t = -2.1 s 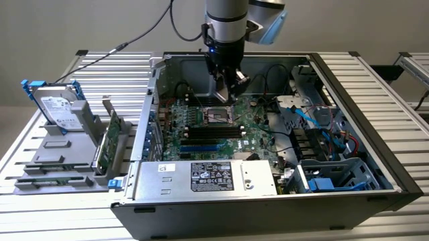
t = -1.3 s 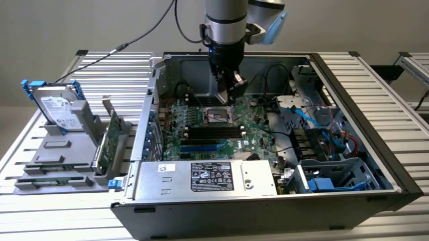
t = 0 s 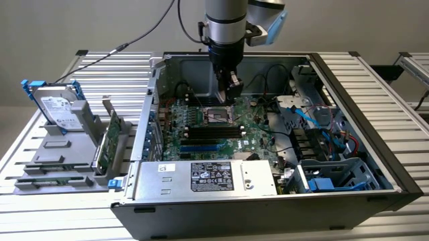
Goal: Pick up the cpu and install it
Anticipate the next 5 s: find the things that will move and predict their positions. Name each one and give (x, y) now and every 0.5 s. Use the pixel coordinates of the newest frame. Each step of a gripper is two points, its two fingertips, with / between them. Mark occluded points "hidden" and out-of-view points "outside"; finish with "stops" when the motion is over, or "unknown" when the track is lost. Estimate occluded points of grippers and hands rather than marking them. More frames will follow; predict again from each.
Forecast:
gripper: (229, 102)/(223, 90) (228, 101)/(222, 90) (226, 101)/(222, 89) (225, 101)/(221, 89) (223, 102)/(220, 89) (223, 102)/(221, 89) (222, 103)/(221, 91) (219, 105)/(218, 92) stops

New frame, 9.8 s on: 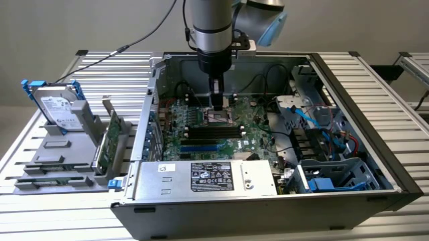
gripper: (218, 109)/(218, 97) (218, 110)/(218, 98) (218, 111)/(218, 99) (218, 112)/(218, 100) (218, 113)/(217, 101) (218, 115)/(217, 103) (218, 116)/(217, 104) stops

